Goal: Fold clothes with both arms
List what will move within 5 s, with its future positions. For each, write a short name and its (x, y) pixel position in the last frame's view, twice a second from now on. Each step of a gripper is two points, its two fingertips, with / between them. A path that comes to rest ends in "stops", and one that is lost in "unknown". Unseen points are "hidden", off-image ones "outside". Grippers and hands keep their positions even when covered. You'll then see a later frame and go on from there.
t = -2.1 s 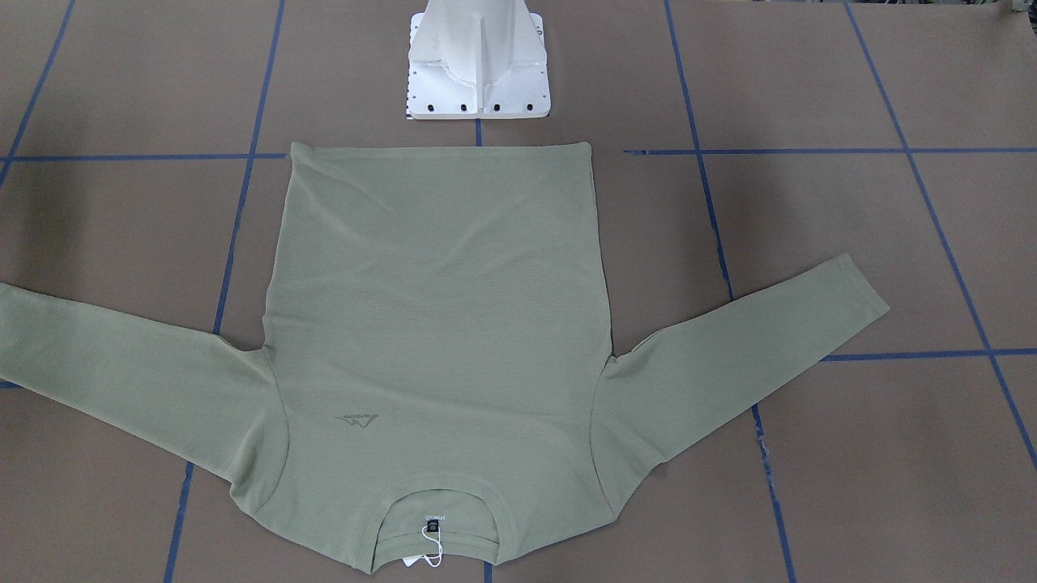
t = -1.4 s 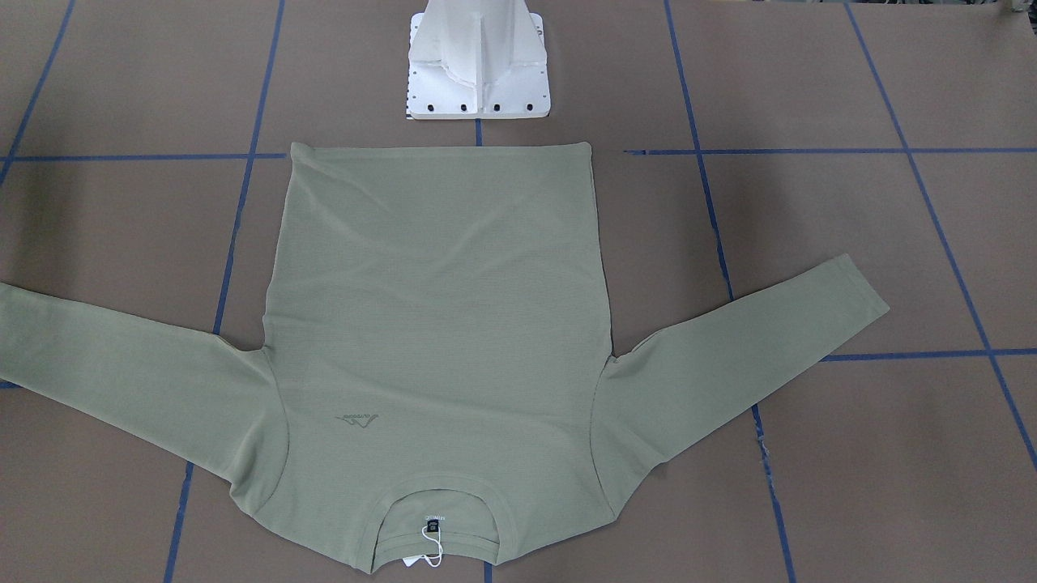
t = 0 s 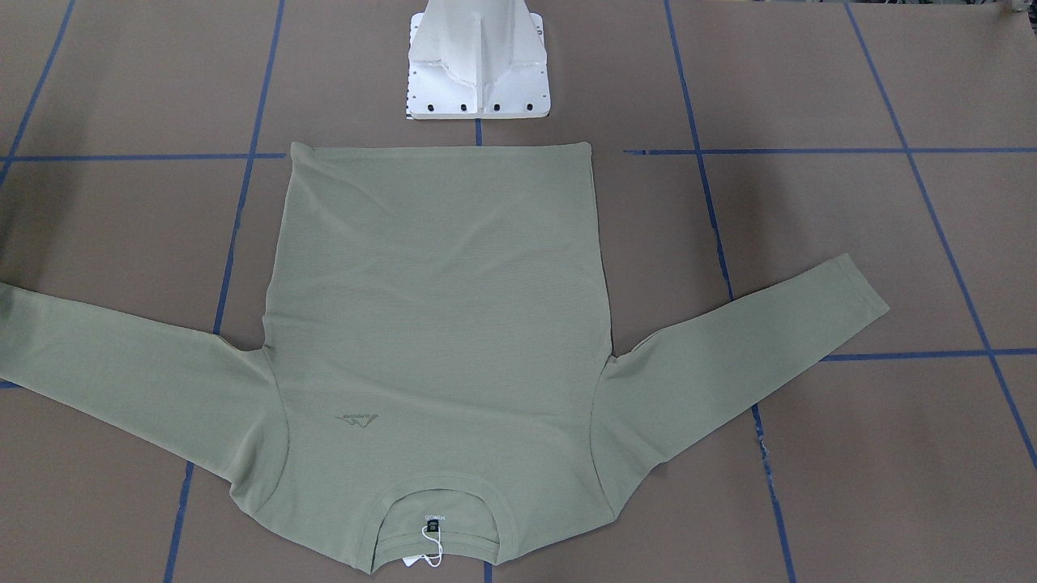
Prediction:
olive green long-sleeve shirt: (438, 361) (438, 361) (438, 361) (438, 361) (439, 361) (457, 361) (475, 361) (481, 361) stops
robot's left gripper: outside outside outside outside outside outside outside outside outside/(1033, 227) (981, 275)/(929, 265) (941, 309)/(897, 308)
robot's right gripper: outside outside outside outside outside (102, 315)/(100, 315) (394, 332)/(391, 332) (580, 341)/(577, 341) (664, 341)/(621, 338) (671, 316)/(605, 309) (498, 294)/(442, 284)

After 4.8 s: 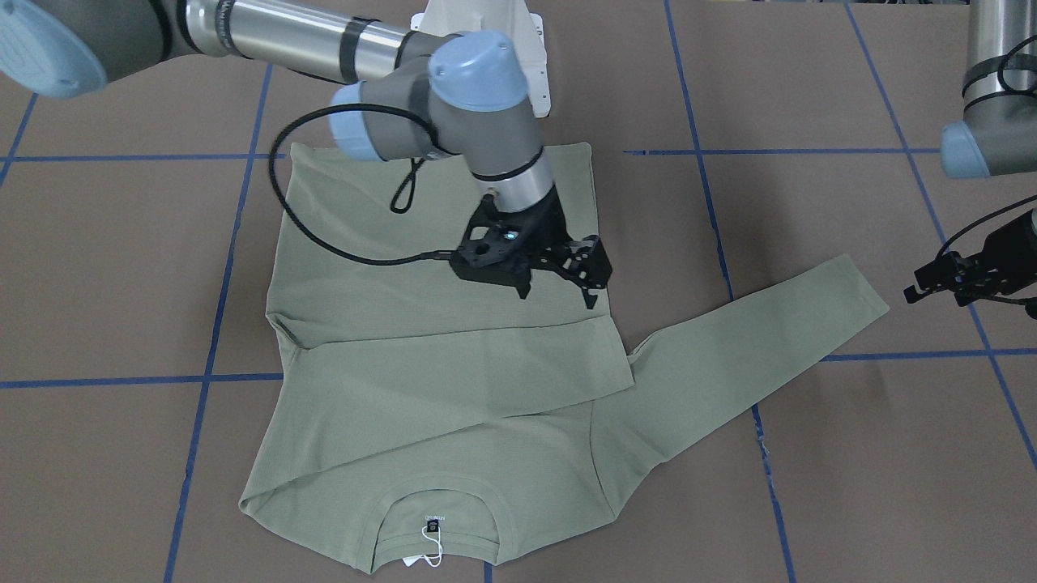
robot's left gripper: (956, 300)/(908, 296) (928, 310)/(887, 310) (901, 310)/(866, 310) (885, 307)/(857, 307) (885, 306)/(856, 306) (895, 311)/(865, 311) (891, 311)/(866, 311) (883, 311)/(871, 311) (879, 313)/(871, 312) (889, 315)/(862, 314) (889, 314)/(861, 314)
robot's right gripper: (593, 306)/(531, 297) (392, 273)/(341, 264) (351, 263)/(301, 255) (350, 264)/(300, 255) (350, 264)/(300, 256) (349, 265)/(299, 257) (346, 266)/(297, 257) (343, 268)/(293, 258) stops

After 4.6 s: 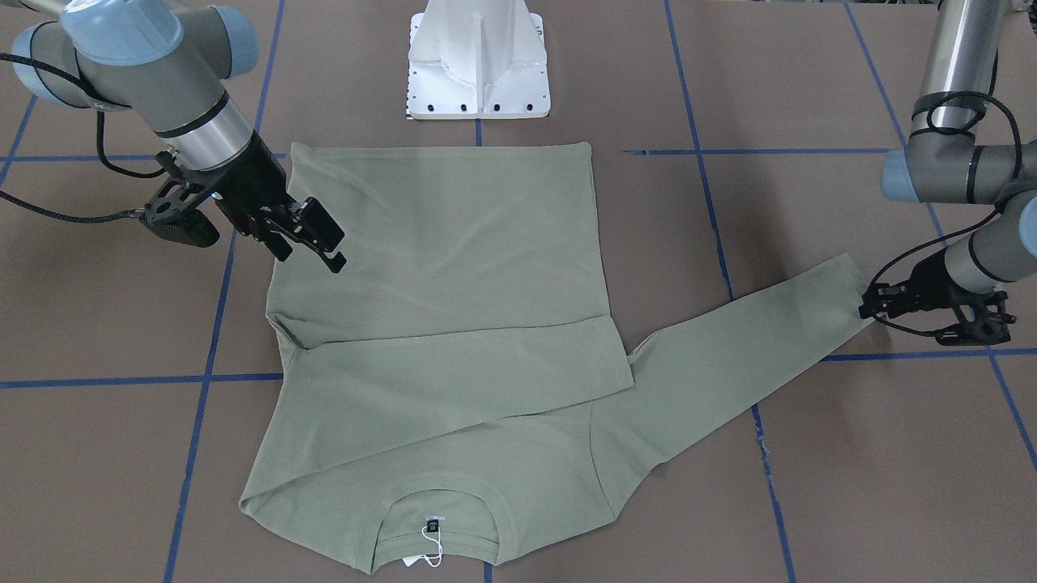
olive green long-sleeve shirt: (486, 360) (486, 360) (486, 360) (486, 360) (483, 360) (477, 360) (459, 359) (452, 359) stops
robot's left gripper: (887, 314)/(861, 314) (892, 314)/(862, 314) (898, 311)/(865, 312) (893, 311)/(865, 311) (876, 308)/(873, 308) (808, 295)/(806, 295) (622, 306)/(620, 306) (413, 354)/(410, 354) (360, 348)/(333, 352) (432, 300)/(381, 304) (517, 247)/(472, 243)
robot's right gripper: (339, 269)/(290, 259) (338, 269)/(289, 259) (337, 270)/(288, 259) (336, 271)/(287, 259) (333, 273)/(285, 261) (295, 278)/(248, 265) (150, 290)/(100, 278) (86, 285)/(34, 275) (84, 285)/(32, 275) (178, 272)/(127, 263) (326, 221)/(282, 209)

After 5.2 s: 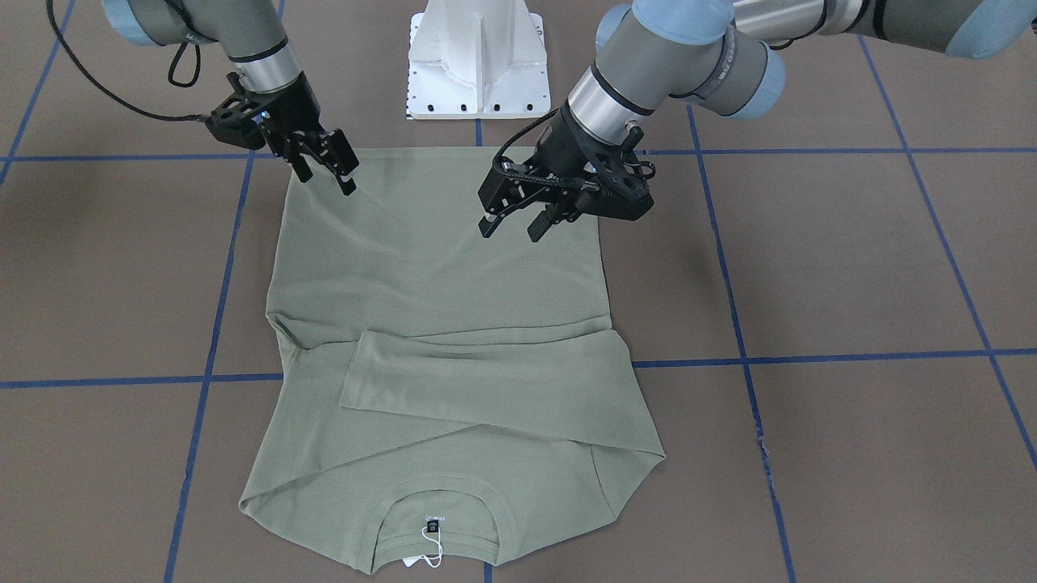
robot's left gripper: (530, 238)/(485, 233) (538, 237)/(494, 232) (539, 237)/(495, 232) (540, 237)/(496, 233) (547, 239)/(503, 236) (551, 230)/(509, 228) (580, 178)/(543, 182) (590, 154)/(557, 160) (595, 147)/(566, 153) (593, 151)/(577, 155) (586, 142)/(585, 142)
robot's right gripper: (350, 194)/(310, 182) (337, 165)/(301, 152) (313, 157)/(278, 144) (308, 155)/(285, 146) (305, 152)/(297, 149) (305, 146)/(304, 146) stops

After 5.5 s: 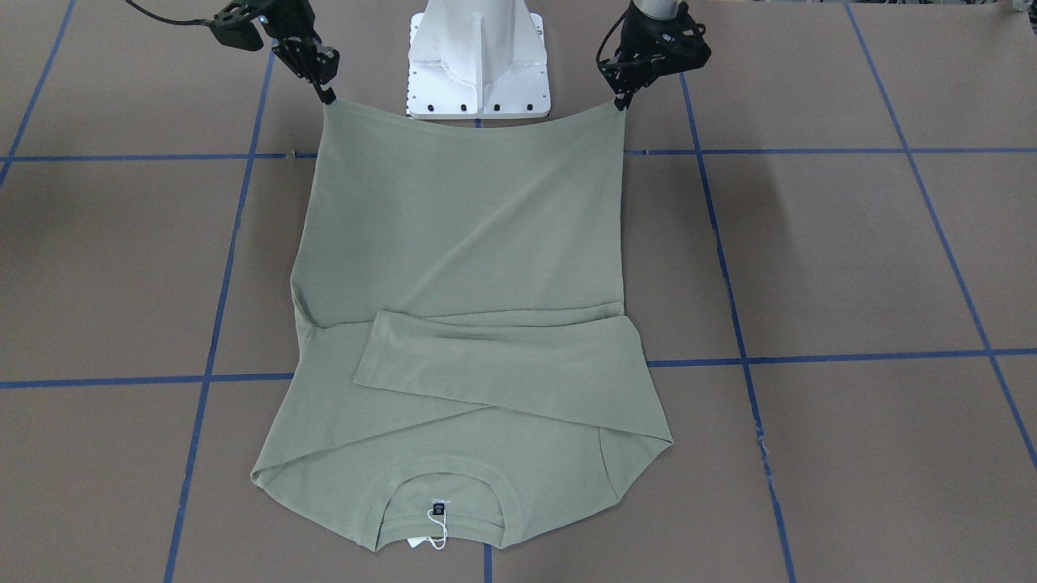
olive green long-sleeve shirt: (463, 330) (467, 335) (471, 340) (475, 347) (475, 365) (474, 371) stops
robot's left gripper: (620, 109)/(619, 109) (624, 66)/(623, 67) (603, 104)/(602, 104) (628, 239)/(626, 239) (663, 374)/(661, 375) (680, 433)/(679, 434) (692, 441)/(675, 444) (685, 435)/(661, 437) (682, 433)/(658, 435) (688, 427)/(663, 429) (688, 425)/(664, 427)
robot's right gripper: (331, 105)/(331, 105) (332, 60)/(331, 60) (307, 90)/(307, 90) (313, 231)/(312, 231) (276, 356)/(275, 356) (281, 421)/(280, 420) (292, 439)/(290, 439) (317, 392)/(284, 384) (347, 307)/(316, 292) (337, 289)/(310, 272) (330, 270)/(303, 254)

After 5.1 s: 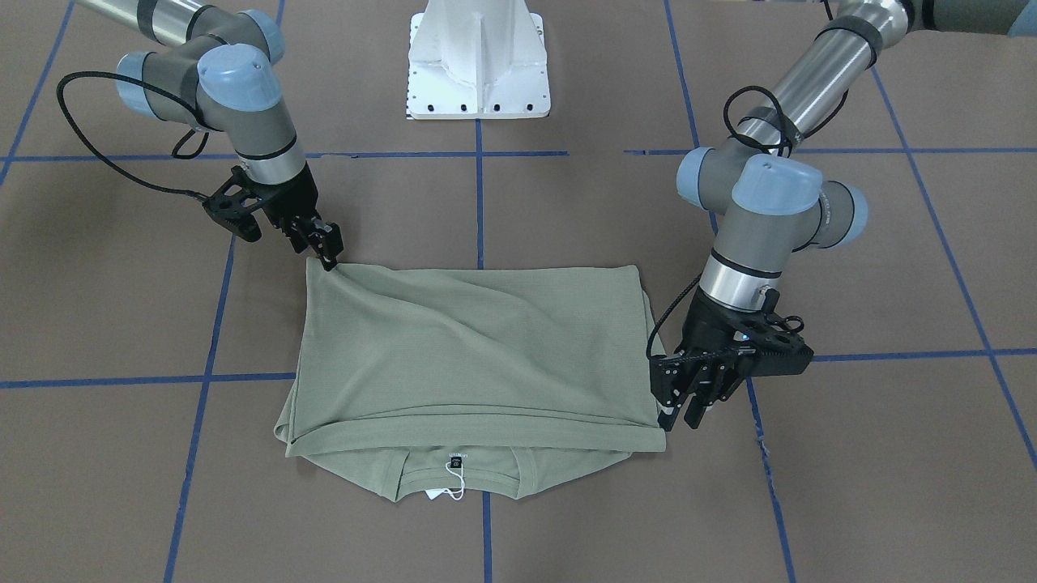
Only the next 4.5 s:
robot's right gripper: (331, 268)/(304, 252) (325, 260)/(313, 253) (314, 247)/(314, 247) (319, 250)/(311, 245) (326, 257)/(305, 245) (317, 262)/(306, 255) (319, 267)/(307, 260) (320, 271)/(305, 261) (314, 269)/(313, 268) (324, 217)/(323, 217)

